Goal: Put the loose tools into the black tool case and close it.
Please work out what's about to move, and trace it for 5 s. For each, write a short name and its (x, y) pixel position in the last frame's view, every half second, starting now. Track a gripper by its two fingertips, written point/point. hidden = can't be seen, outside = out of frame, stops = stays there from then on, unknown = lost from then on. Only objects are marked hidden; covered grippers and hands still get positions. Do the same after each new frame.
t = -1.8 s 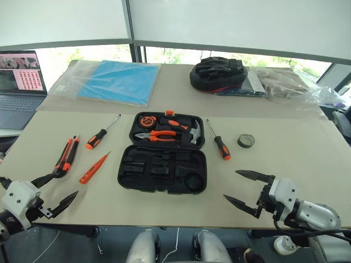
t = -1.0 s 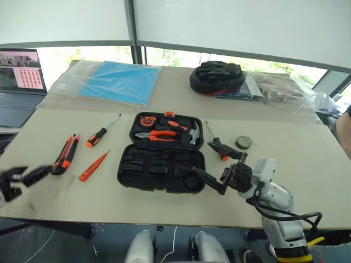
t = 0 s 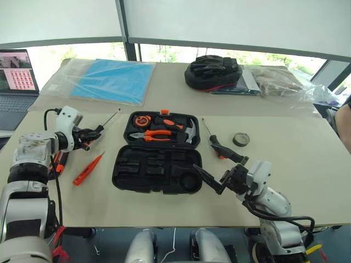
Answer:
black and orange screwdriver: (99, 129) (124, 140) (149, 151) (153, 153) (154, 152) (155, 152) (154, 153) stops
black and orange screwdriver: (216, 142) (216, 142) (216, 142) (216, 142) (216, 142) (216, 142) (216, 142) (216, 142) (216, 142) (214, 142) (219, 125)
left gripper: (97, 131)/(101, 134) (119, 140)/(121, 144) (141, 148)/(142, 153) (147, 149)/(147, 154) (150, 148)/(152, 151) (153, 146)/(155, 150) (144, 147)/(147, 153) (124, 152)/(129, 166) (110, 153)/(118, 177) (126, 142)/(134, 165) (122, 146)/(131, 169)
right gripper: (211, 145)/(193, 165) (220, 146)/(202, 166) (229, 148)/(211, 168) (230, 148)/(212, 168) (229, 148)/(211, 169) (229, 149)/(211, 170) (232, 152)/(215, 172) (247, 162)/(228, 179) (255, 159)/(235, 171) (231, 135)/(214, 147) (229, 128)/(221, 134)

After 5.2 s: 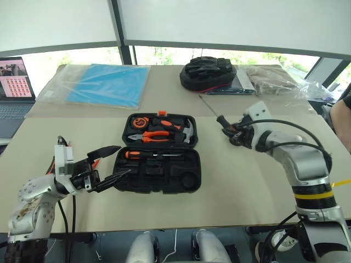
black and orange screwdriver: (220, 119) (170, 157) (169, 160) (167, 164) (169, 164) (168, 165) (170, 165) (172, 164) stops
orange voltage tester pen: (87, 174) (87, 174) (87, 174) (87, 174) (87, 174) (87, 174) (87, 174) (87, 174) (87, 174) (97, 167) (126, 162)
left gripper: (121, 147)/(131, 170) (101, 170)/(113, 192) (99, 168)/(112, 189) (99, 166)/(111, 187) (101, 164)/(114, 185) (97, 162)/(111, 183) (46, 183)/(71, 192) (26, 192)/(53, 196) (72, 174)/(94, 180) (96, 165)/(99, 170) (124, 159)/(123, 167)
right gripper: (229, 125)/(223, 130) (178, 155)/(176, 162) (175, 157)/(174, 164) (181, 158)/(184, 170) (168, 159)/(167, 162) (164, 160)/(163, 163) (175, 150)/(174, 164) (210, 157)/(205, 184) (200, 146)/(193, 178) (200, 151)/(195, 184) (205, 158)/(199, 190)

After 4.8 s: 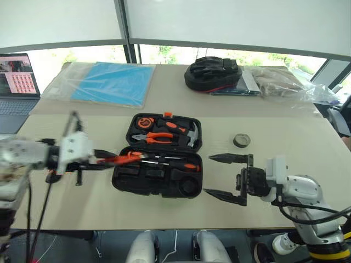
orange voltage tester pen: (119, 159) (140, 166) stops
orange and black utility knife: (58, 163) (58, 163) (58, 163) (58, 163) (58, 163) (58, 163) (58, 163) (58, 163) (58, 163) (58, 163) (64, 155)
left gripper: (117, 156)/(116, 165) (137, 164)/(137, 170) (140, 153)/(139, 168) (143, 142)/(141, 165) (144, 160)/(143, 167) (144, 164)/(145, 167) (147, 163)/(146, 166) (97, 163)/(113, 174) (60, 163)/(83, 172) (33, 162)/(59, 163) (64, 152)/(74, 154)
right gripper: (208, 157)/(203, 190) (199, 159)/(192, 191) (197, 160)/(191, 191) (196, 160)/(190, 191) (195, 157)/(189, 187) (195, 156)/(189, 185) (195, 156)/(189, 185) (195, 153)/(188, 182) (194, 150)/(187, 180) (192, 147)/(186, 179) (198, 149)/(190, 180)

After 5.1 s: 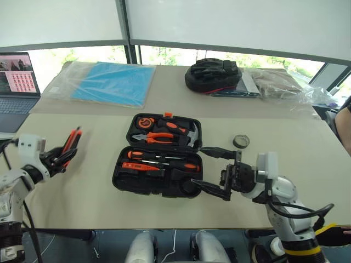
orange and black utility knife: (67, 151) (137, 177) (145, 180) (149, 180) (151, 185) stops
left gripper: (66, 147)/(77, 150) (131, 169)/(135, 187) (143, 171)/(140, 186) (148, 168)/(143, 187) (155, 161)/(151, 177) (152, 176)/(150, 182) (155, 181)/(154, 184) (150, 155)/(150, 167) (129, 139)/(133, 161) (137, 143)/(141, 165) (137, 150)/(140, 174)
right gripper: (199, 150)/(191, 180) (214, 169)/(210, 201) (209, 168)/(204, 199) (205, 168)/(199, 199) (203, 167)/(198, 197) (205, 169)/(199, 197) (205, 169)/(199, 197) (244, 164)/(231, 186) (276, 142)/(256, 159) (245, 137)/(233, 153) (235, 140)/(230, 146)

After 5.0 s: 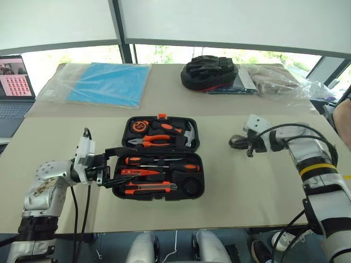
black tool case: (162, 158) (162, 158) (162, 158) (162, 158) (162, 158) (166, 163) (166, 168) (166, 170) (166, 170) (170, 169) (171, 156)
black and orange screwdriver: (153, 159) (153, 159) (153, 159) (153, 159) (153, 159) (156, 164) (157, 169) (156, 171) (156, 172) (160, 170) (161, 164)
black and orange screwdriver: (175, 167) (175, 167) (175, 167) (175, 167) (175, 167) (179, 171) (180, 177) (179, 178) (179, 179) (182, 177) (184, 169)
orange voltage tester pen: (143, 172) (143, 172) (143, 172) (143, 172) (143, 172) (146, 176) (147, 182) (146, 184) (146, 185) (150, 182) (153, 177)
orange and black utility knife: (152, 187) (152, 187) (152, 187) (152, 187) (152, 187) (155, 192) (156, 198) (155, 201) (155, 202) (159, 198) (162, 191)
roll of black tape: (237, 142) (205, 171) (193, 183) (194, 185) (194, 186) (198, 191) (200, 198) (201, 200) (201, 201) (203, 199) (207, 186)
left gripper: (137, 151)/(140, 175) (134, 171)/(133, 201) (128, 170)/(128, 198) (119, 153)/(124, 175) (118, 146)/(121, 150) (130, 154)/(130, 157) (132, 154)/(132, 158) (132, 149)/(132, 152) (133, 149)/(133, 152) (134, 146)/(134, 149) (129, 143)/(129, 146)
right gripper: (235, 140)/(230, 145) (203, 170)/(199, 179) (194, 179)/(192, 193) (198, 174)/(203, 197) (206, 152)/(205, 157) (202, 156)/(202, 159) (201, 155)/(201, 158) (201, 148)/(200, 151) (200, 148)/(199, 152) (203, 146)/(203, 150) (210, 138)/(209, 142)

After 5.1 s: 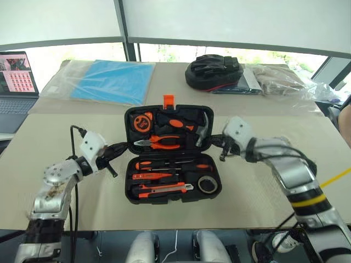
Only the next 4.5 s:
black tool case: (171, 155) (176, 182) (178, 183) (172, 177) (166, 166) stops
left gripper: (128, 143)/(128, 146) (117, 164)/(124, 179) (127, 146)/(128, 148) (131, 162)/(130, 167) (131, 164)/(131, 167) (149, 150)/(150, 152) (168, 152)/(169, 154) (170, 152)/(170, 154) stops
right gripper: (211, 137)/(210, 140) (224, 153)/(219, 165) (230, 196)/(229, 202) (200, 191)/(200, 193) (197, 166)/(197, 168) (206, 181)/(206, 184) (198, 181)/(197, 183) (192, 181)/(191, 183) (192, 181)/(191, 183) (195, 179)/(194, 181)

